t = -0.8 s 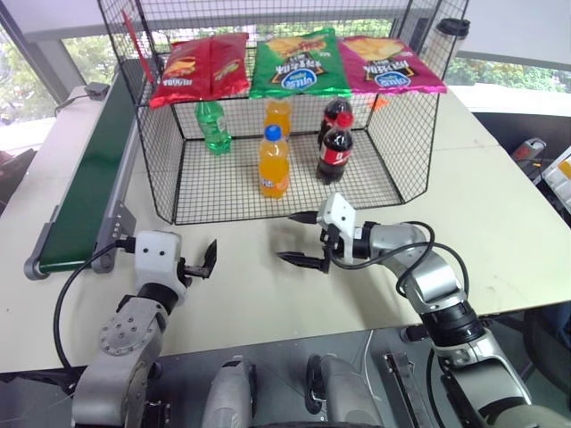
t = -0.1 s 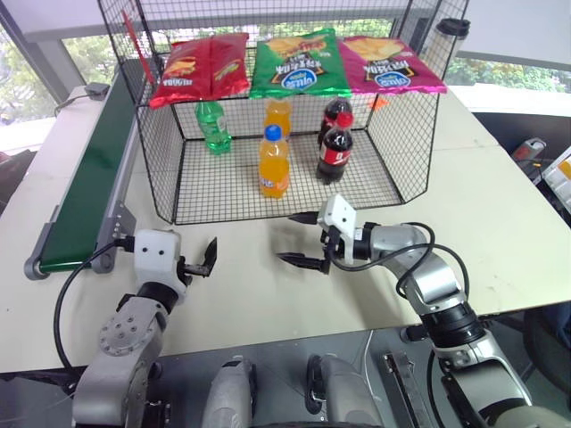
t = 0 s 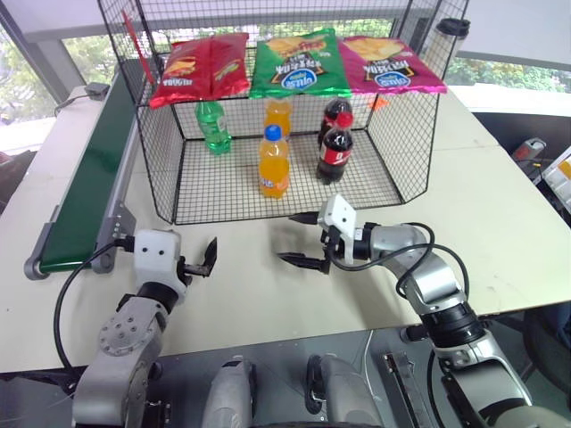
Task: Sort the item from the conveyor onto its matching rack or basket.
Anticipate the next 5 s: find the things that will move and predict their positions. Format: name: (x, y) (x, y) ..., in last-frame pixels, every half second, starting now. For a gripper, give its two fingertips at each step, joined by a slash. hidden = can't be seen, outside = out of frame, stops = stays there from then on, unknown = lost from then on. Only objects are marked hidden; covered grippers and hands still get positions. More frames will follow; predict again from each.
green soda bottle with yellow cap: hidden hidden (54, 57) (87, 72) (97, 93) (84, 123) (70, 156) (46, 202) (59, 186) (116, 165) (189, 157)
left gripper: (217, 236)/(152, 237) (216, 236)/(151, 236) (156, 227)/(82, 233) (106, 232)/(31, 242) (87, 233)/(11, 245) (86, 231)/(10, 242) (90, 222)/(16, 230) (85, 204)/(40, 211) (104, 190)/(55, 196) (159, 173)/(110, 177) (218, 169)/(178, 170)
right gripper: (287, 218)/(276, 254) (286, 219)/(276, 257) (278, 210)/(268, 252) (277, 204)/(266, 246) (277, 205)/(266, 246) (279, 208)/(267, 248) (279, 209)/(269, 248) (279, 209)/(269, 248) (280, 210)/(270, 249) (284, 208)/(271, 247) (292, 202)/(276, 238)

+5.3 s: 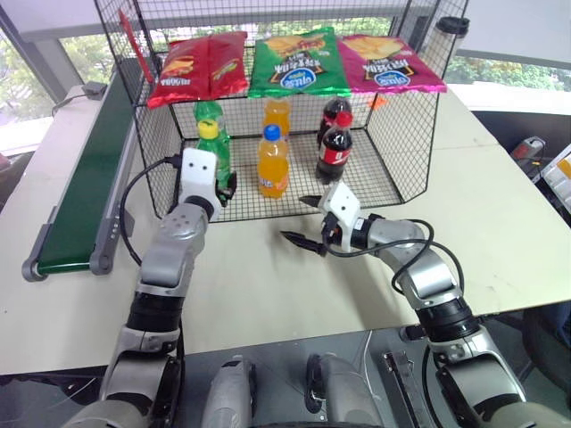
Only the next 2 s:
left gripper: (235, 173)/(200, 173) (233, 174)/(196, 175) (224, 153)/(172, 155) (208, 145)/(146, 149) (205, 231)/(141, 232)

